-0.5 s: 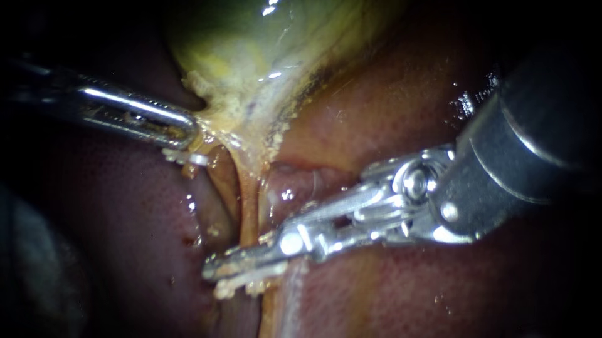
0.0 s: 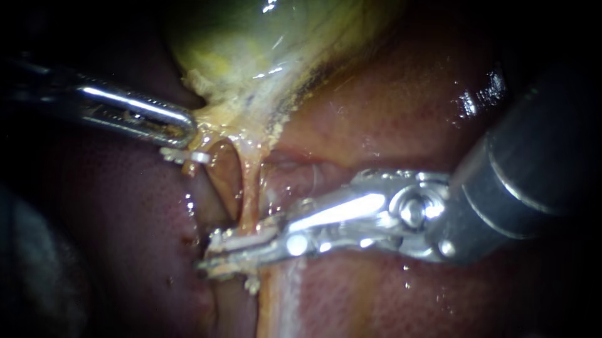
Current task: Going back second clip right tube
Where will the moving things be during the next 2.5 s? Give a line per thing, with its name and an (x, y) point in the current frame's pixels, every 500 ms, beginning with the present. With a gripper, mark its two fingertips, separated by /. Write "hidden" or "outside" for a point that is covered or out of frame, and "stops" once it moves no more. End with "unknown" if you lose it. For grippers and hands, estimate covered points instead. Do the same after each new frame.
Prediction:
white surgical clip: (241, 267) (256, 256) (264, 251) (262, 251) (266, 252) (274, 255)
white surgical clip: (243, 239) (256, 234) (264, 231) (261, 232) (265, 235) (274, 240)
green gallbladder with ducts: (273, 62) (273, 61) (273, 61) (272, 61) (277, 64) (285, 70)
left gripper: (196, 124)/(189, 143) (196, 124)/(189, 143) (196, 124)/(189, 143) (194, 123)/(187, 142) (204, 127)/(197, 146) (223, 135)/(216, 153)
right gripper: (205, 255)/(199, 269) (231, 214)/(222, 258) (269, 191)/(246, 247) (316, 172)/(310, 235) (342, 164)/(344, 231) (355, 163)/(358, 232)

